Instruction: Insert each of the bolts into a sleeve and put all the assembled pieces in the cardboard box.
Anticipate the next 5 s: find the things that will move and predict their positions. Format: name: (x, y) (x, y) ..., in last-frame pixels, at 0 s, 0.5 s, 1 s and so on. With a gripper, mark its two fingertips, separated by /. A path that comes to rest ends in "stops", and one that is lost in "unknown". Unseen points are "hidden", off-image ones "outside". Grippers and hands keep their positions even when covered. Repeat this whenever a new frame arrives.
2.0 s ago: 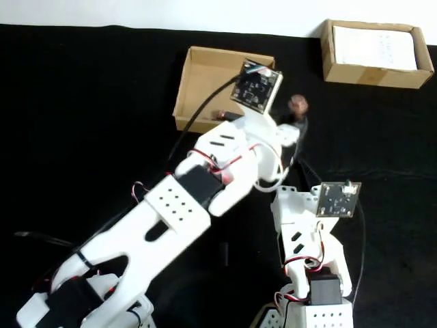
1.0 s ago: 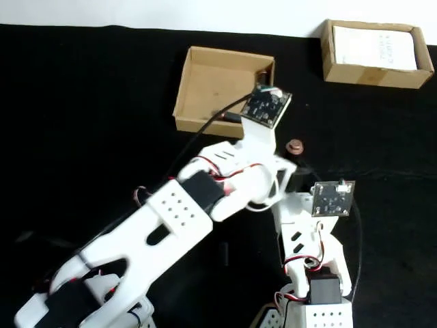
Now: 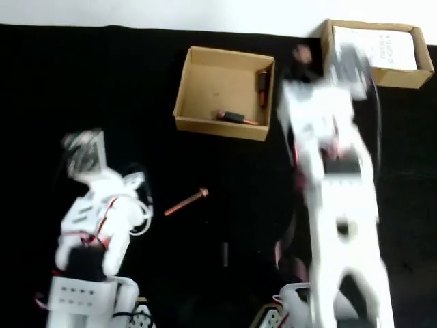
copper bolt: (300, 69) (251, 105) (241, 112) (247, 109) (244, 111) stops
black sleeve: (300, 67) (249, 103) hidden hidden (241, 108) stops
left gripper: (128, 167)/(141, 167) (115, 174)/(123, 175) stops
right gripper: (292, 68)/(307, 68) (246, 108)/(255, 101) (236, 116)/(249, 104) (238, 123)/(256, 114) (219, 215)/(238, 208) (213, 255)/(233, 246) (211, 260)/(231, 249) (214, 263)/(234, 252) (216, 261)/(233, 252) (218, 259)/(231, 252) (217, 254)/(228, 248)

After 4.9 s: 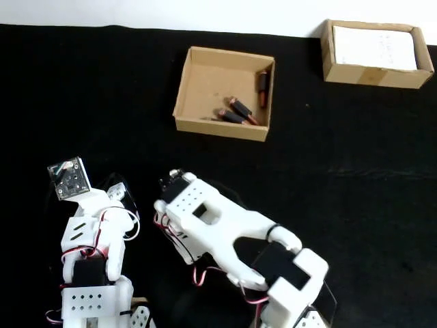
copper bolt: hidden hidden hidden (187, 202) (187, 202) (187, 202) (187, 202) (188, 198) (188, 182) hidden hidden
black sleeve: hidden hidden hidden (299, 186) (365, 207) (389, 214) (388, 216) (384, 214) (355, 199) (290, 166) (277, 164)
left gripper: (113, 174)/(120, 176) (113, 174)/(121, 176) (116, 186)/(128, 187) (127, 199)/(143, 201) (151, 207)/(169, 214) (173, 203)/(188, 216) (182, 196)/(193, 210) (185, 193)/(192, 202) (184, 179)/(191, 186) (180, 187)/(189, 195) (200, 167)/(211, 175)
right gripper: (219, 257)/(230, 251) (210, 242)/(220, 236) (239, 204)/(251, 198) (292, 188)/(306, 186) (356, 206)/(370, 211) (381, 211)/(394, 220) (380, 213)/(393, 221) (376, 211)/(389, 219) (347, 197)/(360, 203) (283, 166)/(297, 165) (269, 164)/(284, 163)

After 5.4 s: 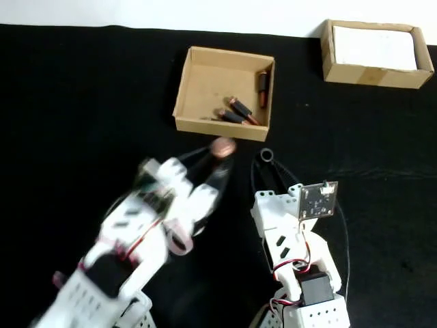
copper bolt: (244, 111) (244, 111) (244, 111) hidden (244, 111) (244, 111) (244, 111) (244, 111) (244, 111) (240, 110) (235, 108)
black sleeve: (241, 109) hidden hidden hidden (241, 109) (241, 109) (241, 109) (241, 109) (241, 109) (237, 106) (230, 103)
copper bolt: (223, 160) (266, 139) (286, 133) (279, 132) (277, 139) (272, 148) (265, 158) (266, 155) (264, 133) (255, 109) hidden
black sleeve: (266, 162) hidden hidden hidden hidden (265, 162) (264, 162) (266, 154) (263, 131) (253, 107) hidden
left gripper: (216, 151)/(228, 160) (259, 130)/(271, 138) (280, 124)/(291, 132) (274, 123)/(285, 131) (272, 131)/(283, 138) (266, 140)/(277, 146) (253, 144)/(273, 159) (199, 148)/(219, 157) (146, 152)/(155, 152) (136, 166)/(142, 166) (137, 183)/(143, 184)
right gripper: (259, 162)/(273, 161) (259, 162)/(273, 161) (259, 162)/(273, 161) (259, 162)/(273, 161) (259, 162)/(273, 161) (258, 162)/(272, 161) (257, 163)/(271, 161) (259, 156)/(273, 154) (257, 134)/(270, 130) (247, 107)/(259, 101) (244, 104)/(257, 95)

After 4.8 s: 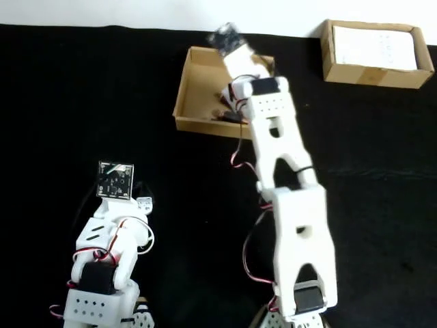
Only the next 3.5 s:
left gripper: (137, 183)/(143, 184) (137, 183)/(143, 184) (137, 183)/(143, 184) (135, 199)/(141, 200) (133, 217)/(139, 218) (129, 225)/(135, 226) (126, 234)/(132, 235) (124, 239)/(130, 240)
right gripper: (246, 102)/(257, 95) (241, 106)/(257, 96) (241, 57)/(256, 48) (261, 112)/(272, 107) (281, 183)/(290, 182) (286, 203)/(293, 202) (290, 224)/(297, 223) (292, 236)/(300, 235)

